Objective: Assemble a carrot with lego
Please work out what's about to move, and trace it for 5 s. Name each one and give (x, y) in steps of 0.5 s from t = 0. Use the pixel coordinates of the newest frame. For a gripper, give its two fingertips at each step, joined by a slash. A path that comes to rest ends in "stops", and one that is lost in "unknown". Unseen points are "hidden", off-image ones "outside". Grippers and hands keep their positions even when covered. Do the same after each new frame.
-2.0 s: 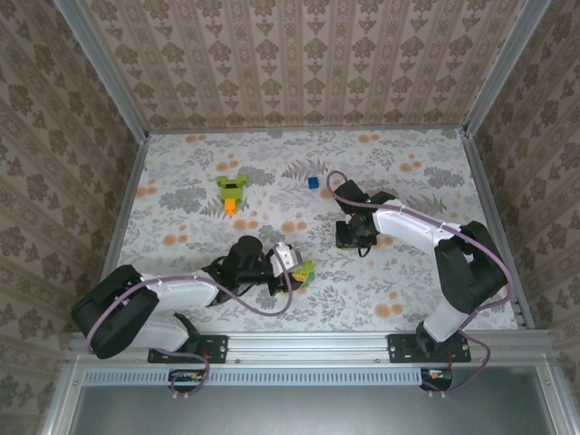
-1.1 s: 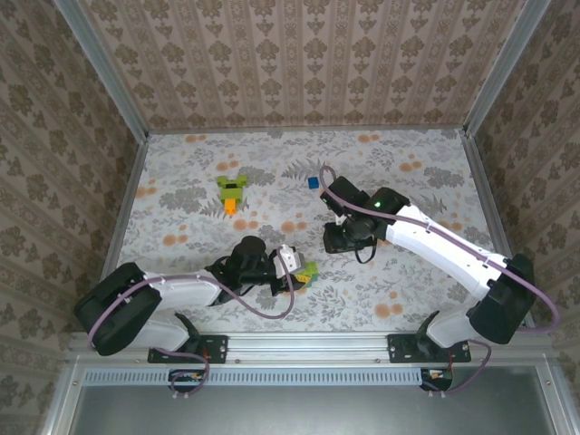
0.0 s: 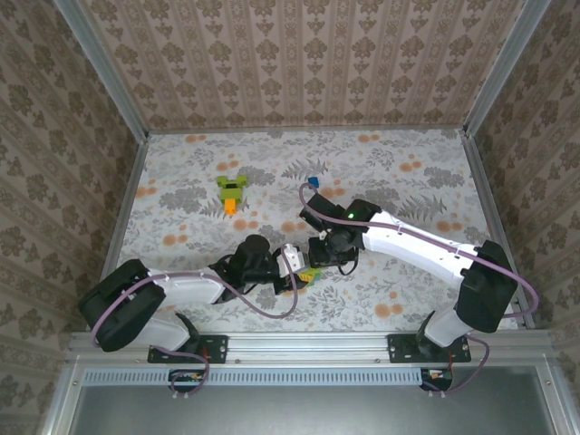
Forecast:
robot's right gripper: (317, 264)/(326, 263) (315, 264)/(324, 263) (319, 264)/(328, 263) (319, 264)/(328, 263) (319, 264)/(328, 263) (317, 265)/(332, 262) (317, 265)/(338, 261) (317, 266)/(339, 262) (313, 267)/(335, 265) (316, 255)/(337, 255) (317, 244)/(330, 245)

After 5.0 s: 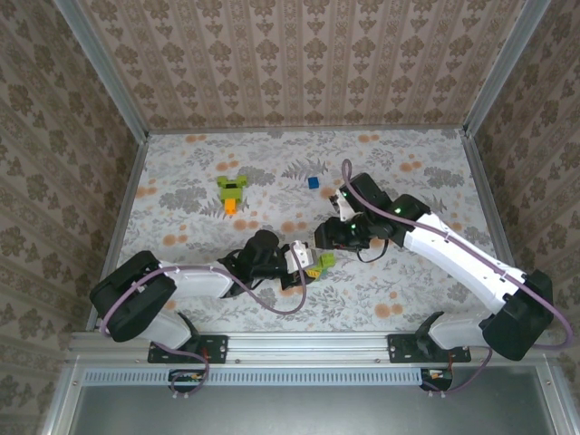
robot's left gripper: (315, 263)/(317, 273) (315, 263)/(317, 273) (315, 263)/(317, 273) (315, 263)/(317, 273) (315, 263)/(317, 273) (315, 262)/(318, 273) (316, 262)/(318, 273) (313, 262)/(317, 276) (303, 258)/(311, 290) (280, 244)/(295, 276) (262, 233)/(282, 260)
robot's right gripper: (317, 244)/(330, 245) (331, 245)/(332, 246) (326, 255)/(326, 255) (324, 258)/(324, 258) (325, 258)/(325, 258) (324, 258)/(324, 258) (324, 239)/(325, 239) (344, 258)/(353, 258) (350, 270)/(359, 269) (340, 277)/(347, 277) (337, 273)/(346, 273)

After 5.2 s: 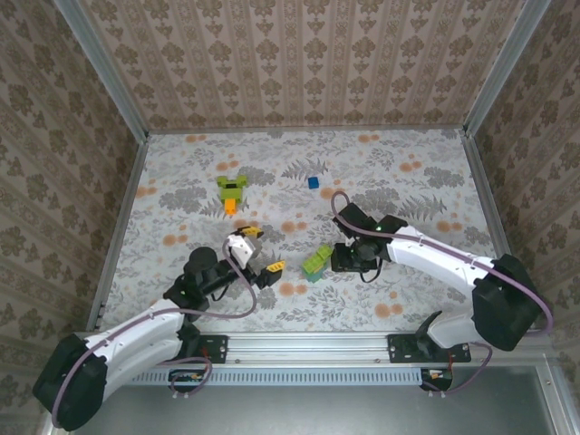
small lime green brick: (324, 252) (322, 247) (316, 244) (309, 243) (300, 246) (299, 247) stops
robot's left gripper: (263, 234)/(283, 261) (265, 235)/(284, 262) (267, 238)/(286, 264) (269, 237)/(287, 264) (271, 238)/(289, 265) (283, 240)/(297, 270) (284, 241)/(298, 270) (292, 238)/(304, 267) stops
robot's right gripper: (337, 267)/(348, 267) (336, 255)/(347, 256) (328, 244)/(339, 244) (321, 239)/(332, 239) (312, 242)/(323, 240) (305, 233)/(317, 231) (303, 239)/(314, 236) (310, 213)/(328, 210) (306, 190)/(323, 187) stops

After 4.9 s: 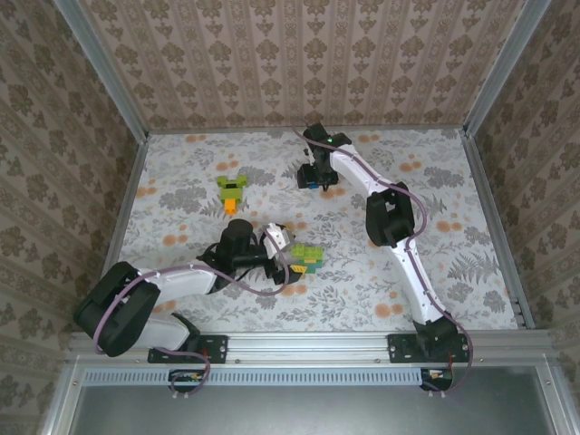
small blue brick: (314, 182) (314, 182) (314, 182) (326, 193) hidden hidden hidden hidden hidden hidden hidden
robot's left gripper: (294, 238)/(305, 268) (294, 239)/(305, 268) (295, 239)/(306, 268) (299, 241)/(307, 271) (305, 235)/(312, 266) (309, 240)/(314, 270) (311, 245)/(314, 268) (312, 252)/(313, 262) (311, 257)/(312, 268) stops
robot's right gripper: (304, 187)/(322, 185) (306, 185)/(321, 184) (309, 182)/(318, 182) (321, 193)/(330, 193) (334, 199)/(342, 199) (338, 201)/(347, 201) (345, 210)/(354, 210) (345, 223)/(354, 222) (334, 242)/(343, 240) (324, 265)/(334, 264) (321, 266)/(331, 265)

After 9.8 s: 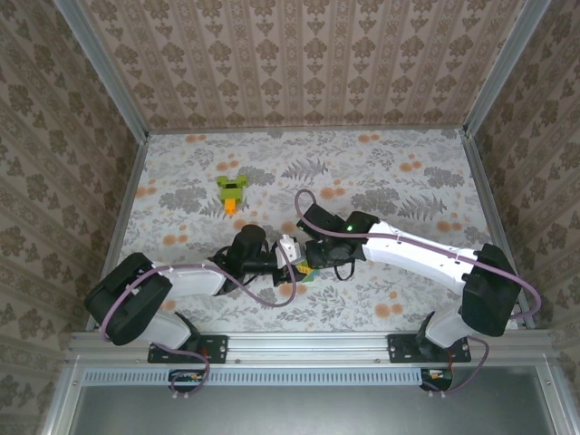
green and teal lego stack: (306, 267) (306, 267) (306, 267) (306, 267) (307, 269) (307, 270) (305, 264) (297, 235) (284, 206) (274, 194) (273, 191)
small blue brick: hidden hidden hidden hidden (320, 258) (320, 260) (317, 253) (308, 217) (293, 184) (282, 172) (281, 171)
robot's left gripper: (308, 260)/(310, 270) (309, 260)/(310, 270) (309, 261)/(311, 271) (309, 261)/(311, 271) (308, 261)/(311, 276) (308, 262)/(310, 278) (308, 265)/(309, 275) (293, 227)/(297, 234) (283, 192)/(290, 196) (268, 193)/(275, 193) (270, 191)/(278, 190)
robot's right gripper: (315, 262)/(324, 260) (313, 262)/(326, 259) (313, 263)/(333, 260) (315, 264)/(336, 262) (332, 249)/(354, 250) (336, 253)/(359, 253) (340, 255)/(362, 255) (353, 245)/(375, 245) (349, 242)/(371, 240) (348, 250)/(368, 247) (346, 253)/(365, 249)

